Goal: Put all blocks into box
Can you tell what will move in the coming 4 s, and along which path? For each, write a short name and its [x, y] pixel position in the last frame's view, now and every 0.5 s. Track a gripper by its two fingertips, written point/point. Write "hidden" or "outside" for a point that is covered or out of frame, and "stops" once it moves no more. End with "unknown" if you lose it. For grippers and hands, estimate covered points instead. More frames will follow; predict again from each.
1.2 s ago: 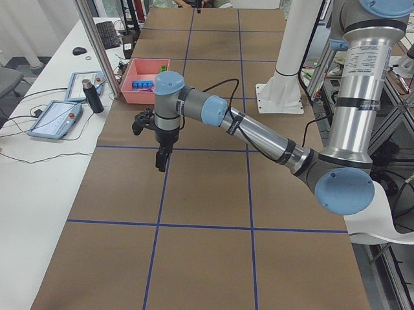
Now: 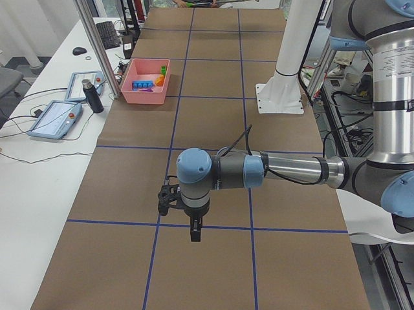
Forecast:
robot's left gripper: [196, 237]/[198, 212] [192, 227]/[193, 203] [193, 226]/[194, 204] [192, 227]/[193, 204] stops

